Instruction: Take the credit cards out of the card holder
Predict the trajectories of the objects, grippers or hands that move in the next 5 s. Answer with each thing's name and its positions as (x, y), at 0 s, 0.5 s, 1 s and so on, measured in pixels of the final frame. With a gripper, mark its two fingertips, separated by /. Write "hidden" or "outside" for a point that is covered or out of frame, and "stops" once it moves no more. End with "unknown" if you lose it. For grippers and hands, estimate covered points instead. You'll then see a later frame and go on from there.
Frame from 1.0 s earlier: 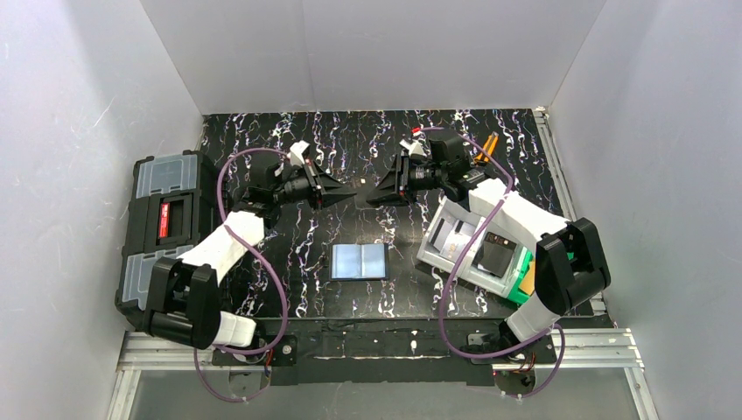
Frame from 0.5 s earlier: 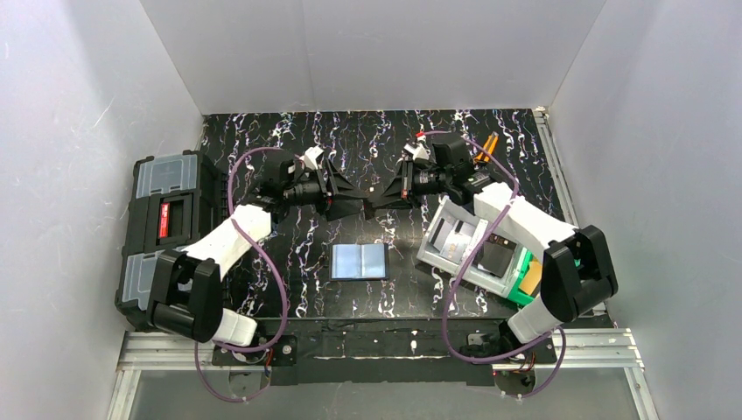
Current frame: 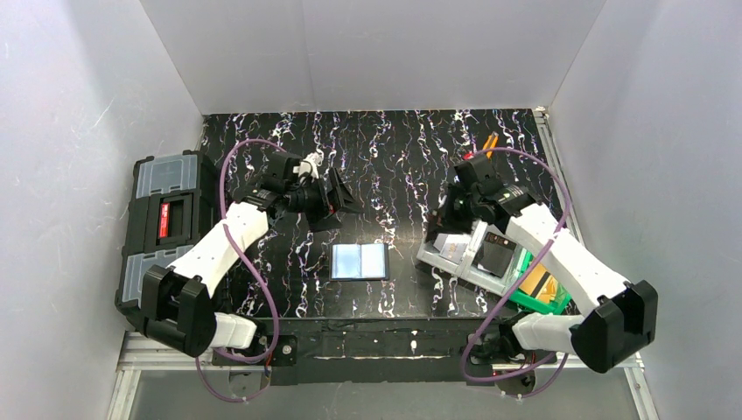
black credit card: (435, 225) (494, 251) stops
robot's left gripper: (343, 221)/(362, 210) (343, 227)/(365, 218) (340, 228)/(363, 220) (324, 245)/(350, 236) (318, 260)/(338, 254) (325, 259)/(328, 258) (323, 254)/(323, 254) (320, 263)/(320, 263) stops
robot's right gripper: (433, 228)/(433, 228) (500, 259)/(500, 259) (498, 254)/(510, 258) (459, 233)/(490, 245) (397, 232)/(428, 236) (380, 245)/(410, 247) (374, 249)/(404, 251) (369, 260)/(398, 266) (360, 253)/(386, 264) (349, 240)/(372, 253) (335, 236)/(357, 251)

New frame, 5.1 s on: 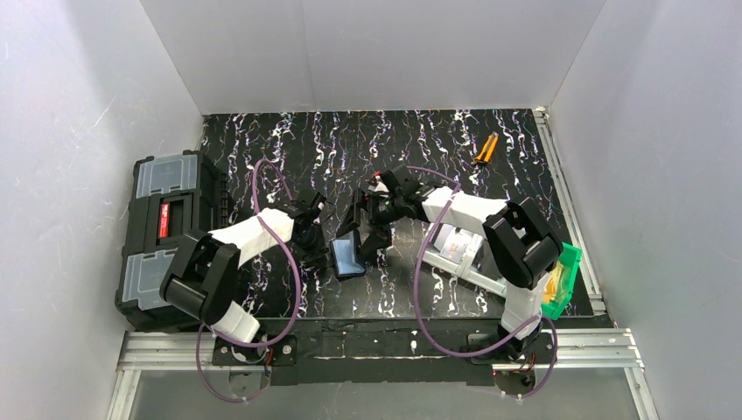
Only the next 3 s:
robot's left gripper: (324, 265)/(324, 265) (324, 265)/(324, 265) (327, 257)/(327, 257) (336, 249)/(340, 248) (339, 244)/(346, 243) (322, 200)/(354, 197) (304, 194)/(339, 191)
robot's right gripper: (337, 235)/(359, 250) (330, 240)/(352, 256) (331, 241)/(354, 256) (340, 222)/(363, 237) (357, 223)/(383, 236) (375, 203)/(403, 213) (382, 194)/(411, 202)

